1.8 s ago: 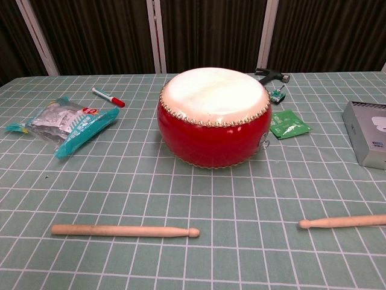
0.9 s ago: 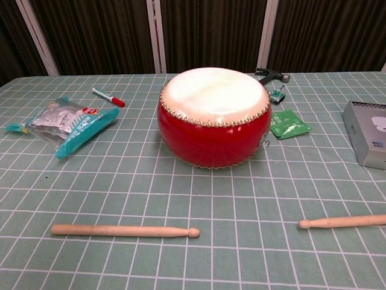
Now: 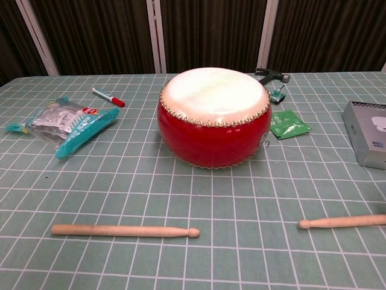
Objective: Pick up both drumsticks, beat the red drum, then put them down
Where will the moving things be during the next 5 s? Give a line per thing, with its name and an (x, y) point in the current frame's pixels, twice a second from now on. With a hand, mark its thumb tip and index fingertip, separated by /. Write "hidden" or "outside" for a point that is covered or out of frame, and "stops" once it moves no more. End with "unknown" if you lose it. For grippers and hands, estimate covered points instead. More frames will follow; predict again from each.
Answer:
wooden drumstick: (371, 221) (371, 221) (371, 221) (370, 219) (372, 218) (373, 215) (375, 213) (371, 207) (367, 182) (373, 160) (377, 159)

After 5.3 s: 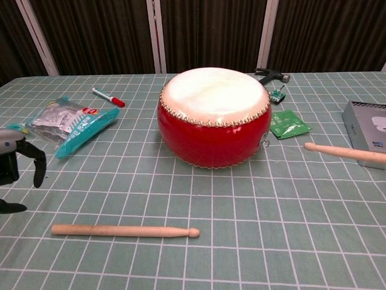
wooden drumstick: (125, 231) (125, 231) (125, 231) (125, 229) (113, 197) (71, 93) (41, 17) (45, 4) (79, 23) (113, 30) (120, 17)
wooden drumstick: (380, 158) (384, 157) (385, 153) (385, 151) (385, 147) (384, 141) (372, 109) (336, 76) (316, 63) (316, 61) (306, 61)
left robot hand: (25, 208)/(37, 185) (58, 228)/(70, 208) (71, 236)/(82, 218) (78, 235)/(84, 220) (67, 198)/(70, 187) (21, 106)/(21, 92) outside outside (49, 45)/(48, 33) (69, 44)/(68, 31) (78, 32)/(76, 18)
right robot hand: outside outside outside outside outside outside outside (362, 77)/(369, 64) (353, 74)/(360, 61) (350, 73)/(356, 60) (340, 74)/(346, 61)

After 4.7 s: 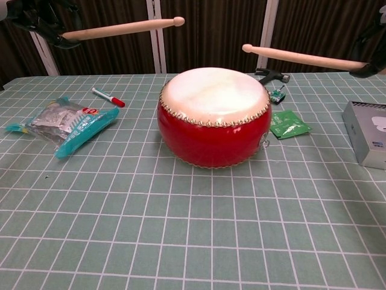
wooden drumstick: (122, 29) (118, 11) (113, 0) (109, 0) (131, 14) (163, 18) (164, 50) (149, 74) hidden hidden hidden
wooden drumstick: (317, 61) (301, 61) (292, 62) (300, 49) (327, 19) (347, 18) (363, 24) (369, 30) (343, 18) (314, 49) (292, 73)
left robot hand: (79, 43)/(78, 30) (77, 27)/(75, 13) (73, 17)/(71, 3) (68, 17)/(66, 3) (86, 26)/(77, 13) (118, 32)/(114, 19) (121, 61)/(124, 49) (113, 77)/(115, 66) outside outside outside
right robot hand: (350, 73)/(356, 60) (335, 74)/(341, 61) (327, 72)/(331, 60) (339, 56)/(342, 42) (367, 33)/(373, 18) outside outside outside (379, 34)/(385, 20) (352, 53)/(353, 40) (331, 67)/(327, 54)

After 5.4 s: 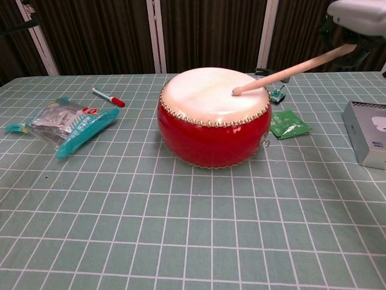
wooden drumstick: hidden hidden (184, 0) (148, 76) (156, 51) (140, 16) (90, 67) (84, 126) (100, 165) (111, 187) (114, 195)
wooden drumstick: (294, 70) (312, 40) (327, 37) (340, 48) (341, 47) (356, 53) (376, 96) (385, 148) (385, 180) (385, 191) (385, 200)
left robot hand: outside outside (140, 6)/(139, 0) (111, 79)/(116, 68) (119, 57)/(120, 43) (96, 26)/(95, 14) (46, 77)/(47, 62) (42, 132)/(44, 119) (59, 168)/(61, 157) (65, 189)/(75, 168) (46, 170)/(64, 139)
right robot hand: (335, 62)/(329, 48) (354, 40)/(356, 27) (370, 40)/(372, 27) (383, 51)/(384, 37) (384, 50)/(385, 36) outside outside outside outside outside outside

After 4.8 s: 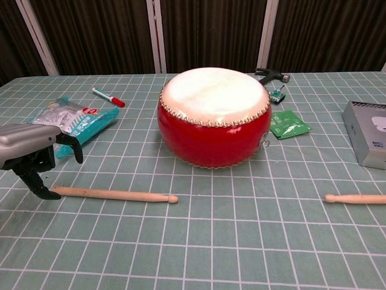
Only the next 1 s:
left robot hand: (60, 197)/(80, 162) (26, 128)/(40, 104) outside

